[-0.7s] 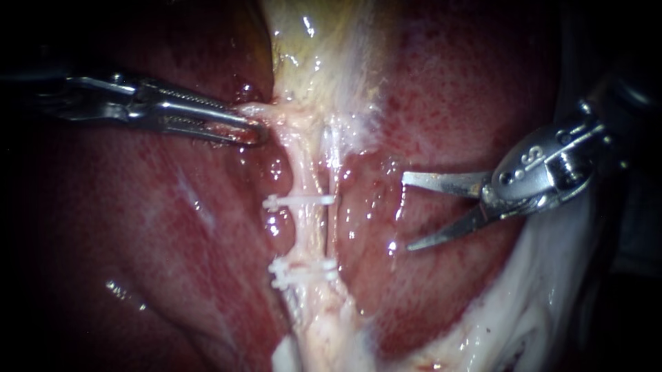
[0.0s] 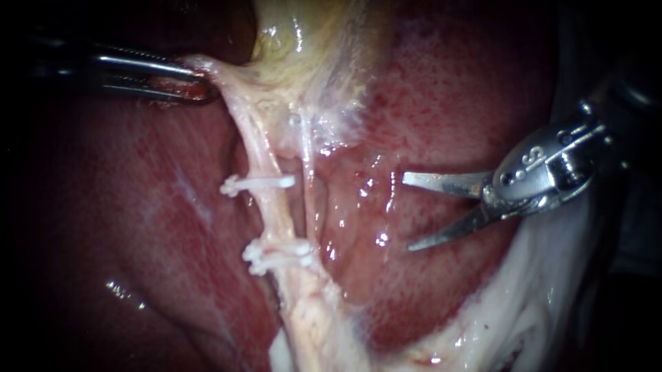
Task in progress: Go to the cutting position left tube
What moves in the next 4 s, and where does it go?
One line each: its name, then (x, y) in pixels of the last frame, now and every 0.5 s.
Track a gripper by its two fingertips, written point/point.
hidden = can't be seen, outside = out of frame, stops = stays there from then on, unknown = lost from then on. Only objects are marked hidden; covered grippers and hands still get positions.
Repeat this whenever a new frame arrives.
pale tube with white clips: (272, 199) (271, 200) (271, 201) (272, 202) (273, 202) (270, 202) (267, 203) (259, 205) (254, 207)
right gripper: (403, 178)/(408, 248) (349, 197)/(348, 264) (303, 213)/(297, 275) (291, 212)/(284, 270) (286, 206)/(282, 259) (260, 210)/(262, 261) (233, 213)/(241, 263) (214, 215)/(223, 265) (203, 216)/(212, 267)

